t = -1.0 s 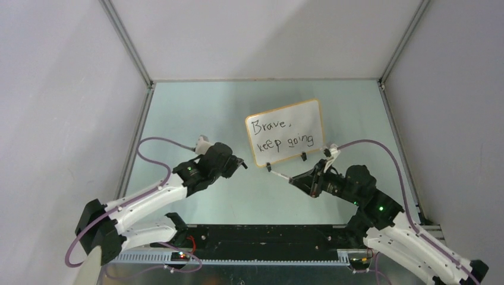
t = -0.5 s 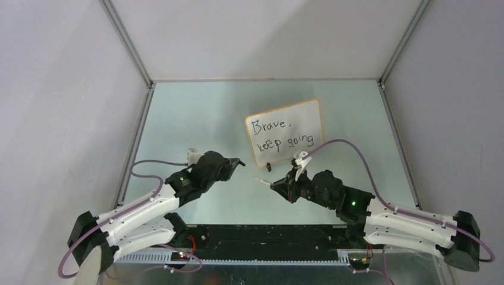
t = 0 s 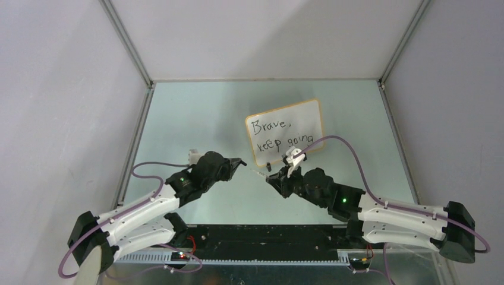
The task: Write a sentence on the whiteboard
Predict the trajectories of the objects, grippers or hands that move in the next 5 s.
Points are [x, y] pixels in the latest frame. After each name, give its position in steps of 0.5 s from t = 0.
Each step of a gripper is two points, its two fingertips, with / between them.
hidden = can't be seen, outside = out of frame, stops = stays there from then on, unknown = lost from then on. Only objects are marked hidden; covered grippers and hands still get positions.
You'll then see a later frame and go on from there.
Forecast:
white marker pen: [266, 177] [264, 175] [264, 174] [265, 173] [264, 173] [263, 172] [257, 169] [256, 168] [274, 163] [291, 188] [298, 189]
black marker cap: [243, 163] [243, 162] [244, 162] [246, 163] [247, 163] [247, 164] [245, 162] [244, 162] [260, 157] [277, 183] [286, 180]
robot's left gripper: [238, 160]/[238, 160] [239, 160]/[239, 160] [240, 159]/[240, 159] [242, 160]/[242, 160] [243, 160]/[243, 160] [245, 161]/[245, 161] [244, 161]/[244, 161] [244, 165]/[244, 162] [228, 174]/[230, 155] [207, 168]/[223, 157] [191, 159]/[213, 153]
robot's right gripper: [268, 178]/[268, 177] [265, 176]/[265, 175] [264, 176]/[265, 175] [265, 174]/[266, 173] [266, 174]/[266, 173] [264, 173]/[265, 173] [256, 170]/[257, 170] [254, 171]/[255, 170] [273, 163]/[273, 163] [289, 188]/[292, 187] [300, 168]/[318, 170]

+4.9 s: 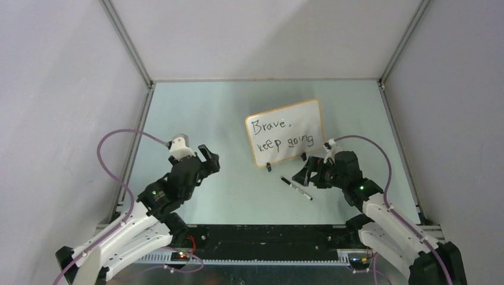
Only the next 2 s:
robot's left gripper: [197, 161]/[216, 155] [176, 153]/[200, 148] [152, 154]/[174, 145] [158, 148]/[179, 141] [159, 144]/[180, 138]
robot's right gripper: [293, 177]/[309, 179] [324, 147]/[345, 148] [350, 147]/[371, 152] [338, 145]/[358, 150] [338, 137]/[359, 141]

